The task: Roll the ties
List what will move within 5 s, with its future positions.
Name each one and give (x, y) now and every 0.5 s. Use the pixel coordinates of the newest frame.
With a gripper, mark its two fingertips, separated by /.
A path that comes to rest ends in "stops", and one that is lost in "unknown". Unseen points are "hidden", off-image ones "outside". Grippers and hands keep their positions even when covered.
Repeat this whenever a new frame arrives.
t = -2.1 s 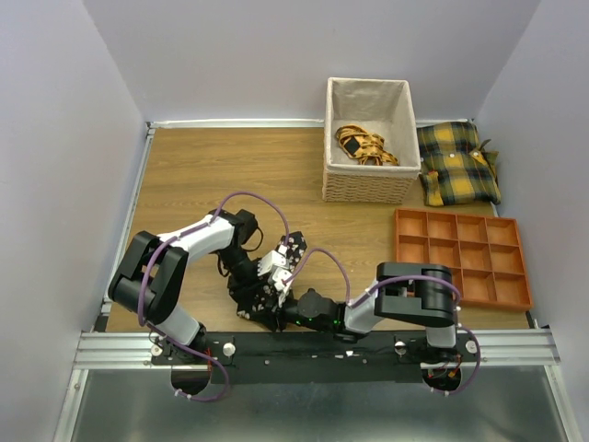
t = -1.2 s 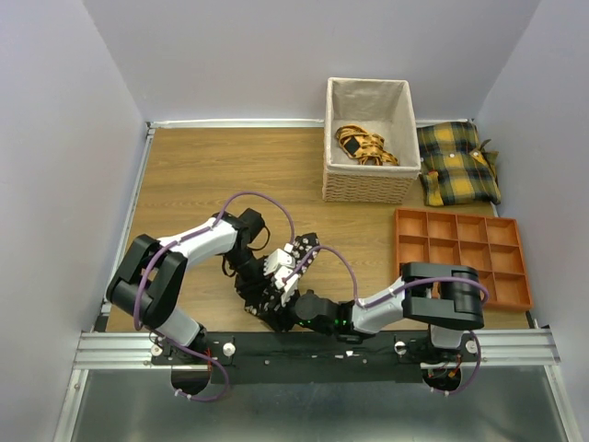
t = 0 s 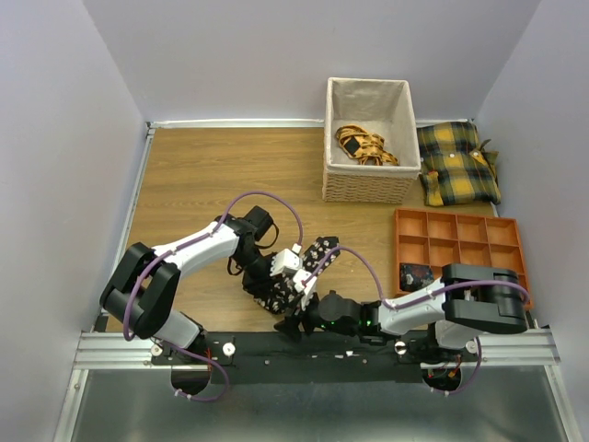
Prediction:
black floral tie: (294, 277) (296, 279) (298, 280) (296, 276) (292, 269) (292, 268) (295, 269) (300, 267) (300, 265) stops
robot's left gripper: (268, 296)/(267, 302) (262, 292)/(262, 301) (260, 287)/(261, 297) (269, 301)/(264, 315) (268, 294)/(266, 309) (269, 292)/(268, 307) (268, 289)/(267, 305) (270, 284)/(270, 301) (268, 280)/(270, 300) (266, 280)/(269, 298) (266, 281)/(267, 292)
robot's right gripper: (275, 322)/(287, 304) (273, 311)/(276, 308) (269, 307)/(272, 306) (287, 290)/(289, 290) (283, 292)/(285, 292) (282, 296)/(284, 296) (276, 299)/(277, 300) (276, 296)/(277, 296) (270, 293)/(272, 294) stops

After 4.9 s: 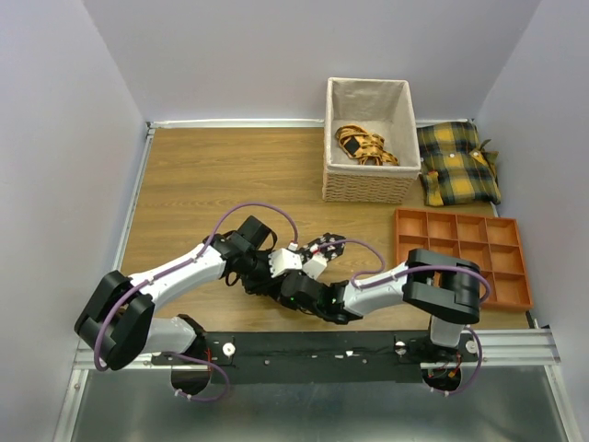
robot's left gripper: (265, 281)/(267, 292) (269, 278)/(270, 289) (264, 285)/(265, 294) (262, 285)/(263, 295) (261, 285)/(262, 295) (261, 285)/(262, 295) (261, 285)/(262, 295) (258, 284)/(258, 294) (252, 277)/(253, 286) stops
robot's right gripper: (270, 291)/(273, 292) (278, 293)/(285, 294) (287, 295)/(296, 296) (331, 250)/(343, 256) (323, 246)/(338, 247) (323, 247)/(339, 246) (322, 243)/(338, 242) (327, 242)/(327, 242) (336, 239)/(336, 239) (334, 241)/(343, 240) (324, 224)/(339, 214)

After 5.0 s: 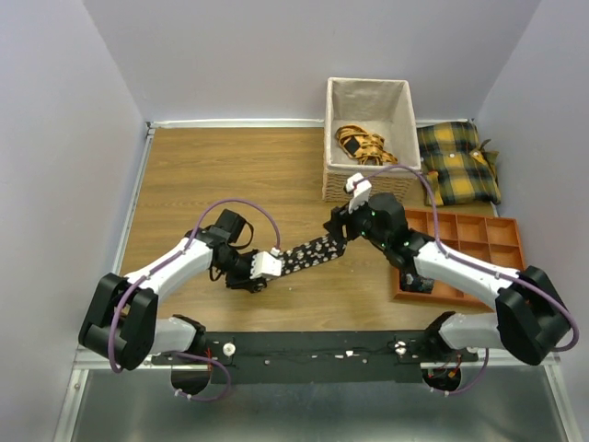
robot's left gripper: (255, 280)/(253, 289) (251, 275)/(251, 284) (253, 273)/(252, 282) (253, 278)/(252, 287) (252, 279)/(251, 288) (252, 278)/(251, 288) (252, 277)/(251, 287) (252, 273)/(250, 288) (252, 271)/(252, 289) stops
robot's right gripper: (324, 224)/(339, 214) (288, 243)/(290, 242) (267, 285)/(274, 273) (260, 279)/(270, 268) (263, 287)/(273, 275) (256, 292)/(257, 291) (261, 290)/(261, 290) (259, 284)/(259, 284) (251, 279)/(251, 279) (260, 284)/(261, 283) (276, 283)/(279, 282)

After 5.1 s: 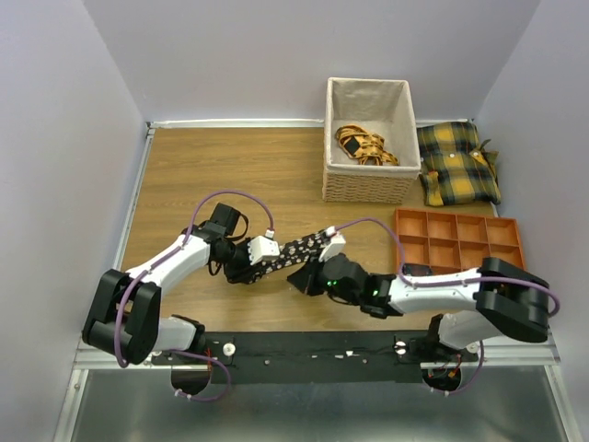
black floral tie: (292, 255) (291, 255) (290, 255) (289, 255) (289, 253) (288, 252) (289, 252) (290, 252) (290, 252) (287, 246) (285, 235)
robot's left gripper: (249, 268)/(251, 280) (249, 268)/(251, 281) (250, 268)/(251, 281) (251, 268)/(252, 281) (245, 255)/(248, 268) (241, 248)/(244, 260) (245, 254)/(243, 267) (244, 256)/(243, 270) (247, 257)/(245, 271) (244, 254)/(245, 268) (248, 253)/(255, 263)
robot's right gripper: (289, 277)/(290, 277) (328, 229)/(340, 231) (331, 238)/(346, 238) (332, 238)/(332, 238) (342, 243)/(342, 243) (343, 247)/(343, 247) (340, 245)/(351, 244) (297, 241)/(304, 242) (282, 239)/(289, 236) (276, 247)/(281, 248) (290, 265)/(298, 260)

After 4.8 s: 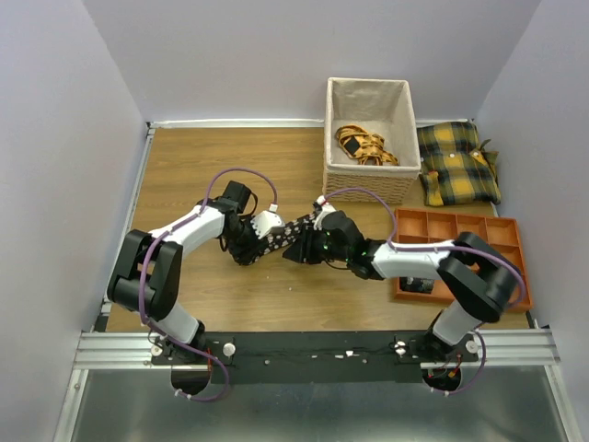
robot's left gripper: (245, 251)/(250, 262) (253, 254)/(261, 263) (257, 258)/(268, 265) (257, 258)/(268, 264) (260, 257)/(270, 263) (261, 261)/(271, 267) (261, 262)/(271, 267) (262, 262)/(271, 268) (262, 261)/(272, 267) (263, 254)/(271, 262) (266, 256)/(273, 264)
robot's right gripper: (284, 254)/(291, 254) (267, 284)/(282, 268) (260, 275)/(278, 258) (247, 266)/(264, 249) (258, 264)/(274, 249) (269, 273)/(284, 255) (260, 268)/(273, 250) (260, 271)/(273, 251) (255, 263)/(268, 246) (279, 266)/(293, 249) (328, 214)/(346, 214)

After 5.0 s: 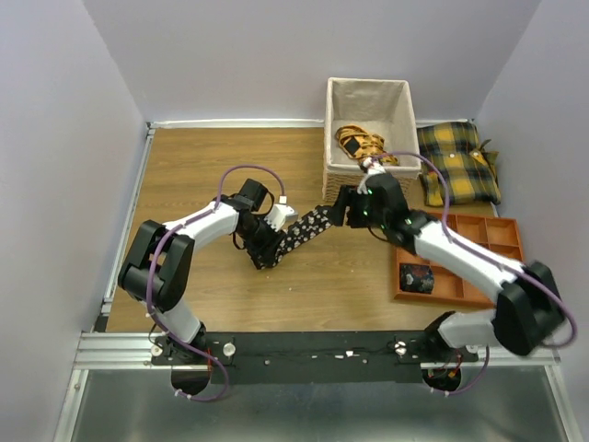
black floral tie: (294, 235) (294, 234) (294, 237) (292, 248) (292, 254) (294, 256) (300, 254) stops
robot's left gripper: (266, 256)/(273, 264) (266, 252)/(272, 261) (263, 254)/(268, 264) (253, 267)/(252, 279) (253, 275)/(250, 288) (251, 273)/(250, 285) (252, 257)/(253, 269) (264, 252)/(264, 264) (258, 248)/(258, 260) (256, 250)/(256, 262) (256, 250)/(255, 263)
robot's right gripper: (328, 214)/(346, 214) (330, 217)/(348, 216) (326, 207)/(344, 210) (332, 229)/(350, 233) (324, 239)/(343, 242) (334, 240)/(334, 240) (358, 237)/(358, 237) (356, 253)/(356, 253) (360, 252)/(360, 252) (355, 244)/(365, 245) (327, 231)/(337, 219)

